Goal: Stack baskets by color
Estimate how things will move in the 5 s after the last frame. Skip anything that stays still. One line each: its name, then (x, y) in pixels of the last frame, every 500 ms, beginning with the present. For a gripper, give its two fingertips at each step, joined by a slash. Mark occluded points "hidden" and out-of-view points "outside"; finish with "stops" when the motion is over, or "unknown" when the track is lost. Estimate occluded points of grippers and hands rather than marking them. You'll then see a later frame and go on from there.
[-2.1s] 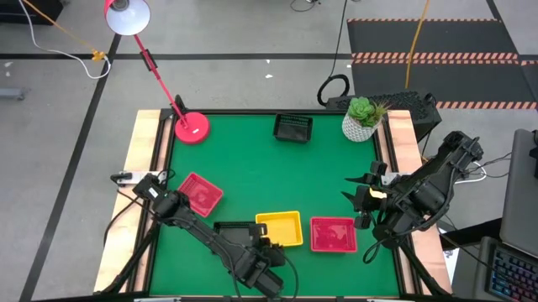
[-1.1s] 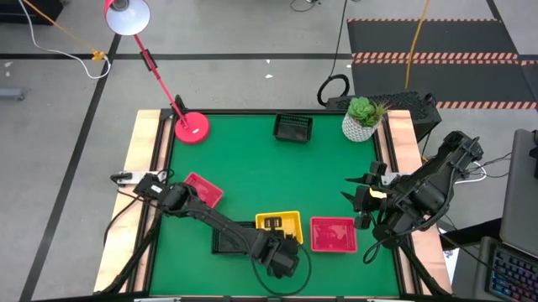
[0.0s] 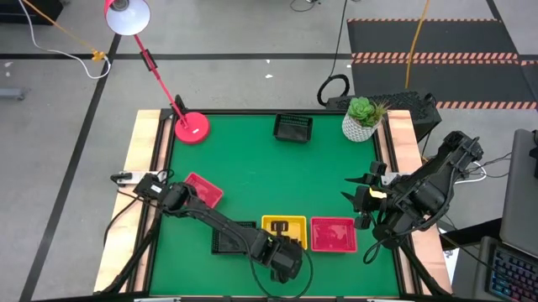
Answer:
robot's left gripper: (290, 246)/(290, 252) (290, 243)/(289, 256) (272, 225)/(272, 238) (252, 195)/(255, 205) (244, 194)/(244, 202) (229, 188)/(229, 196) (230, 182)/(230, 191) stops
robot's right gripper: (341, 191)/(345, 179) (341, 191)/(344, 180) (340, 191)/(343, 180) (326, 184)/(331, 173) (292, 156)/(293, 145) (291, 135)/(293, 127) (292, 146)/(293, 138) (293, 145)/(295, 137) (296, 135)/(297, 126) (299, 135)/(300, 127) (300, 135)/(301, 130)

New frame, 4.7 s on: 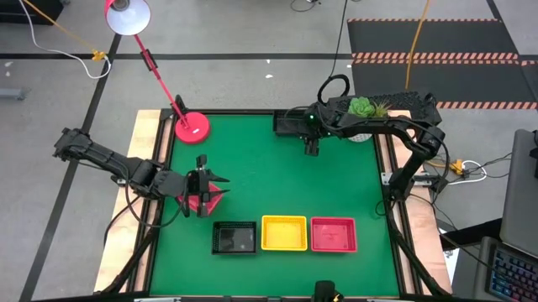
black basket: (292, 122) (291, 125) (291, 127) (291, 126) (291, 125) (293, 131) (288, 144) (283, 157) (283, 161) (281, 165) (280, 167)
robot's left gripper: (230, 182)/(231, 190) (231, 182)/(231, 190) (231, 182)/(231, 190) (231, 182)/(231, 190) (231, 182)/(231, 190) (231, 182)/(231, 190) (232, 171)/(233, 179) (244, 180)/(246, 196) (265, 187)/(266, 201) (276, 179)/(277, 191) (273, 179)/(273, 188)
robot's right gripper: (300, 136)/(301, 128) (300, 134)/(301, 131) (298, 138)/(299, 135) (298, 136)/(299, 130) (297, 137)/(298, 132) (296, 138)/(296, 136) (290, 156)/(290, 156) (288, 173)/(288, 173) (288, 176)/(288, 176) (287, 181)/(287, 181) (285, 182)/(285, 182)

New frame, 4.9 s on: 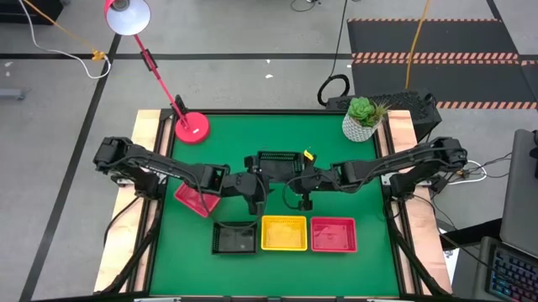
black basket: (280, 167) (279, 168) (277, 170) (276, 171) (267, 184) (252, 201) (241, 216) (234, 226) (229, 235) stops
robot's left gripper: (273, 178)/(274, 189) (273, 180)/(273, 185) (271, 183)/(271, 183) (270, 183)/(270, 184) (264, 199)/(264, 199) (241, 214)/(241, 215) (230, 231)/(230, 232) (221, 243)/(220, 243) (217, 251)/(217, 251) (223, 256)/(223, 257) (225, 252)/(225, 252)
robot's right gripper: (285, 182)/(285, 182) (284, 182)/(284, 182) (282, 186)/(282, 183) (282, 195)/(282, 182) (301, 193)/(300, 178) (305, 189)/(306, 174) (309, 209)/(309, 196) (311, 212)/(312, 200) stops

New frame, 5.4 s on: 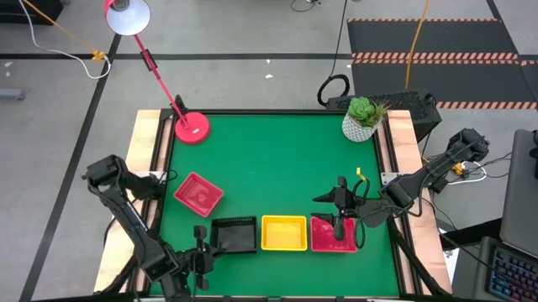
robot's left gripper: (226, 251)/(226, 252) (226, 250)/(226, 251) (225, 250)/(225, 251) (228, 251)/(228, 253) (228, 249)/(228, 253) (224, 244)/(224, 254) (205, 210)/(205, 218) (193, 203)/(192, 214) (196, 204)/(195, 210) (200, 203)/(199, 207) (189, 198)/(188, 207)

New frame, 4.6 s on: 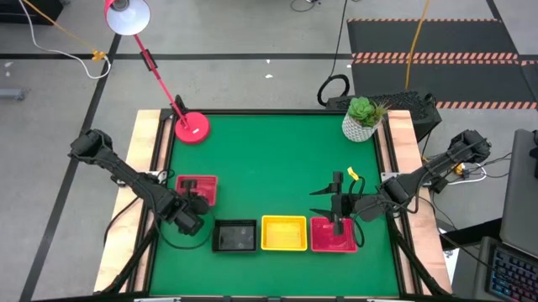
pink basket: (196, 190) (196, 190) (196, 189) (211, 180) (246, 166) (263, 168) (273, 174) (276, 177) (278, 180) (278, 181) (284, 195)
robot's left gripper: (199, 202)/(199, 209) (187, 199)/(186, 207) (186, 202)/(186, 203) (196, 196)/(196, 197) (234, 180)/(234, 180) (258, 183)/(258, 183) (260, 186)/(260, 186) (262, 189)/(262, 189) (265, 190)/(265, 191) (269, 193)/(269, 200) (249, 187)/(251, 199)
robot's right gripper: (309, 208)/(310, 194) (309, 208)/(310, 194) (309, 208)/(309, 194) (305, 208)/(305, 193) (275, 213)/(279, 199) (276, 206)/(279, 193) (280, 200)/(283, 188) (282, 197)/(284, 189) (283, 196)/(283, 194) (285, 198)/(285, 197) (293, 210)/(293, 210)

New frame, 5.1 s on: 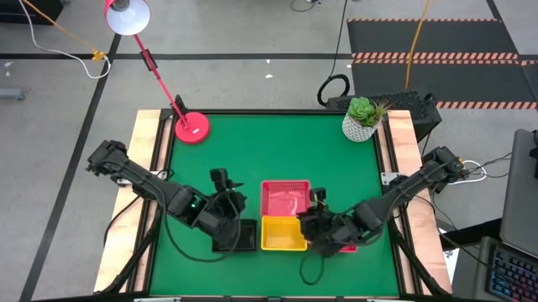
pink basket: (285, 199) (309, 221) (333, 242) (340, 242) (341, 236) (341, 234) (339, 233) (336, 232) stops
robot's left gripper: (244, 184)/(247, 197) (229, 176)/(234, 188) (232, 179)/(236, 191) (235, 180)/(238, 192) (236, 179)/(239, 191) (236, 178)/(239, 191) stops
robot's right gripper: (296, 214)/(296, 214) (316, 239)/(316, 238) (349, 263)/(349, 263) (356, 258)/(356, 258) (355, 253)/(355, 253) (355, 251)/(355, 251) (352, 250)/(352, 250) (347, 245)/(347, 245) (346, 246)/(346, 246) (346, 248)/(346, 243) (345, 249)/(345, 241)

